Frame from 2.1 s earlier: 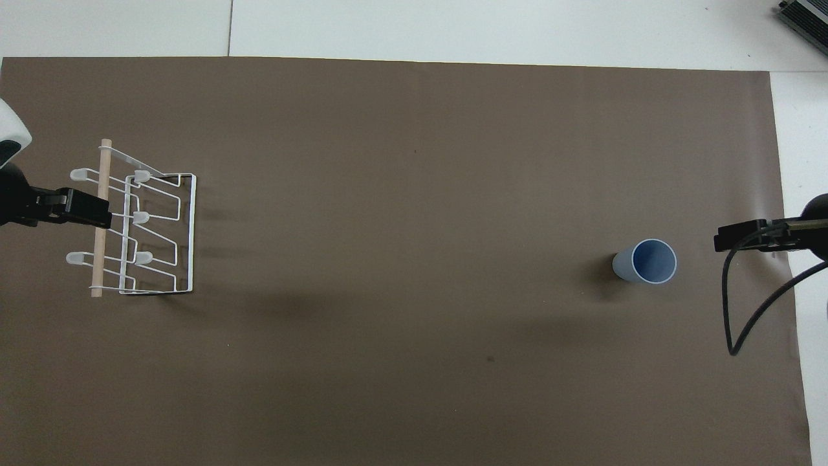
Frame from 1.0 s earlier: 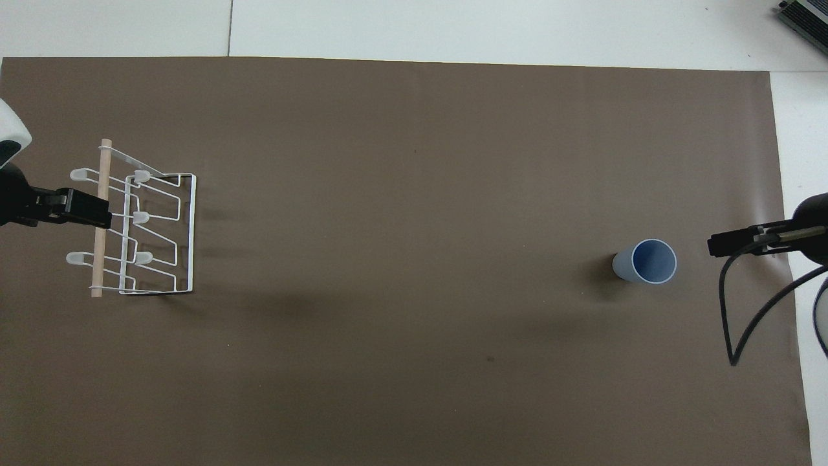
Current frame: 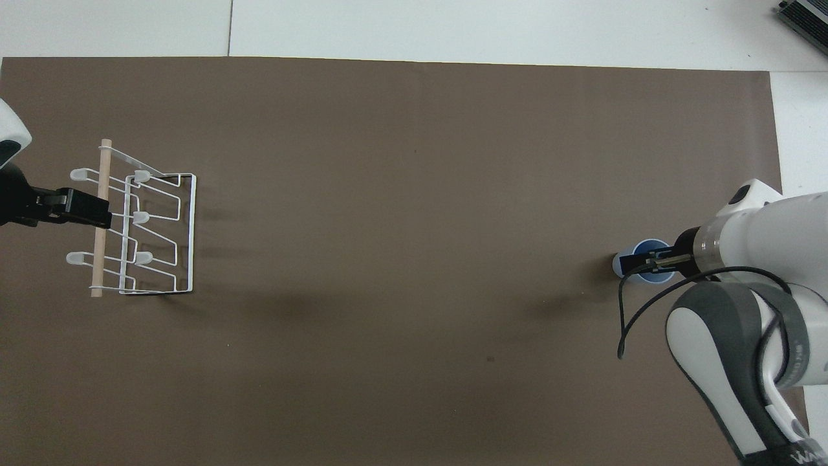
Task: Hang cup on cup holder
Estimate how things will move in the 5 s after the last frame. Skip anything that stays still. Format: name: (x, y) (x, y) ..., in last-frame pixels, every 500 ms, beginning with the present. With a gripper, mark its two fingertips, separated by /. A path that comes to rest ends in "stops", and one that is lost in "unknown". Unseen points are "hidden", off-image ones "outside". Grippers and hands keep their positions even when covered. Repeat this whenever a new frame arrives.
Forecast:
blue plastic cup: (646, 261) (646, 261) (646, 261) (645, 261) (644, 261) (647, 259) (651, 257) (616, 261) (544, 263) (465, 261) (379, 263)
robot's right gripper: (679, 257)/(626, 264) (659, 258)/(610, 262) (652, 261)/(605, 261) (638, 263)/(611, 262) (624, 262)/(622, 262) (628, 261)/(625, 261) (631, 250)/(628, 250) (607, 258)/(604, 258) (531, 269)/(529, 269) (474, 256)/(473, 256) (386, 255)/(384, 255)

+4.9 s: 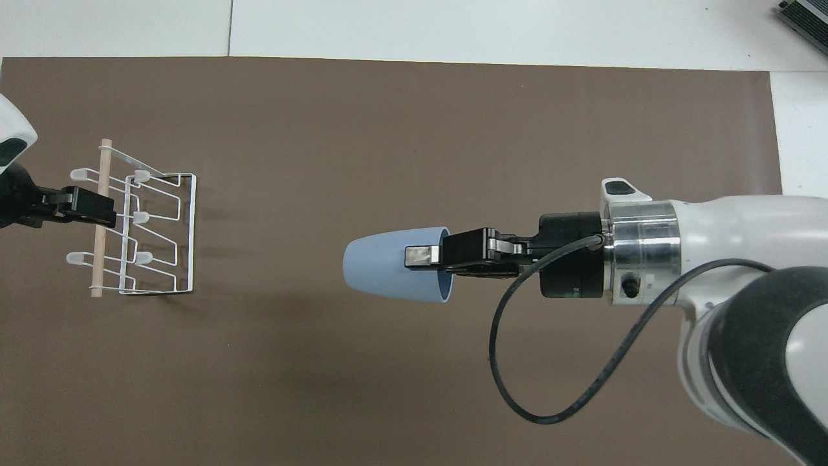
blue plastic cup: (399, 264) (322, 260) (322, 257) (300, 263) (290, 271) (290, 271) (290, 271) (289, 273) (288, 273) (269, 264) (211, 240)
robot's left gripper: (108, 219)/(38, 218) (145, 188)/(100, 236) (138, 156)/(126, 232) (216, 161)/(207, 244) (230, 176)/(219, 261) (260, 200)/(243, 285) (274, 220)/(255, 303) (281, 229)/(266, 297) (280, 232)/(266, 295) (257, 223)/(245, 286) (204, 208)/(193, 267)
robot's right gripper: (410, 259)/(408, 258) (332, 252)/(331, 251) (336, 248)/(335, 247) (306, 257)/(304, 256) (298, 263)/(297, 262) (299, 263)/(297, 262) (299, 263)/(297, 262) (298, 264)/(297, 263) (297, 266)/(296, 265) (310, 263)/(298, 252) (347, 254)/(321, 226)

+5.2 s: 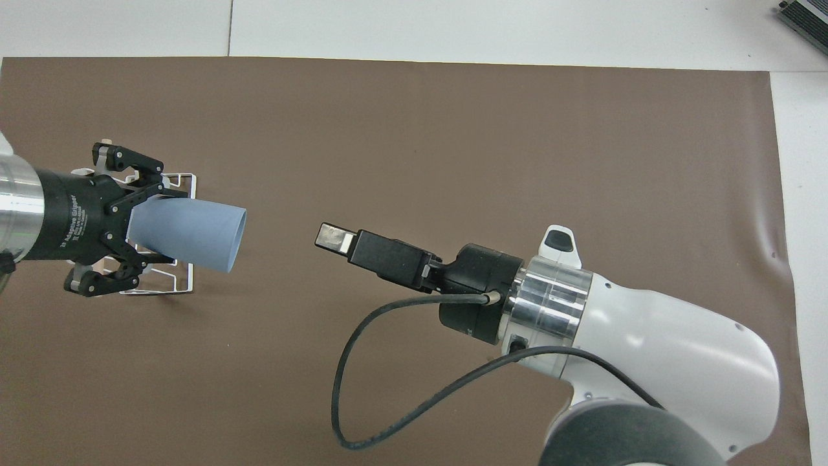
blue plastic cup: (188, 232) (102, 195) (73, 165) (86, 144) (103, 144) (122, 158) (132, 166) (139, 171) (167, 188) stops
robot's left gripper: (179, 196)/(167, 253) (90, 157)/(60, 206) (40, 119)/(1, 159) (77, 108)/(39, 142) (95, 111)/(55, 139) (113, 126)/(75, 153) (122, 132)/(85, 159) (126, 136)/(87, 164) (132, 130)/(82, 164) (131, 117)/(86, 158) (132, 162)/(72, 192)
robot's right gripper: (360, 250)/(322, 234) (407, 223)/(347, 246) (479, 196)/(423, 247) (594, 183)/(533, 232) (752, 210)/(678, 239) (777, 236)/(702, 253) (758, 253)/(687, 264) (756, 255)/(685, 266) stops

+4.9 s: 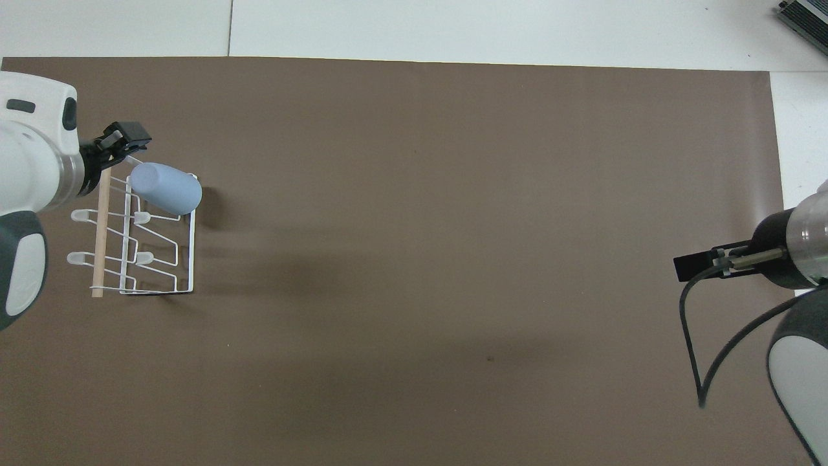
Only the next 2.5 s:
robot's left gripper: (136, 144)/(81, 180) (136, 195)/(69, 217) (105, 237)/(32, 235) (136, 240)/(69, 238) (109, 221)/(36, 218) (114, 224)/(43, 220)
robot's right gripper: (754, 256)/(682, 268) (738, 256)/(667, 271) stops

